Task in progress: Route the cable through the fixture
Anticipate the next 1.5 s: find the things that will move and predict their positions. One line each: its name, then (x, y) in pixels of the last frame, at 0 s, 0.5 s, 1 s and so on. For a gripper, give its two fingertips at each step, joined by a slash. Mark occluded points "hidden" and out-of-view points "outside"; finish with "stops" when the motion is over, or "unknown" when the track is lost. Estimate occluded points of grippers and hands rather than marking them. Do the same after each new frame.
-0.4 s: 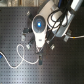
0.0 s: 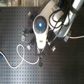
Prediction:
white cable: (39, 53) (39, 52) (38, 51) (38, 51)
robot's right gripper: (44, 37)/(44, 37) (44, 37)/(44, 36) (42, 36)/(42, 36) (42, 36)/(42, 35)

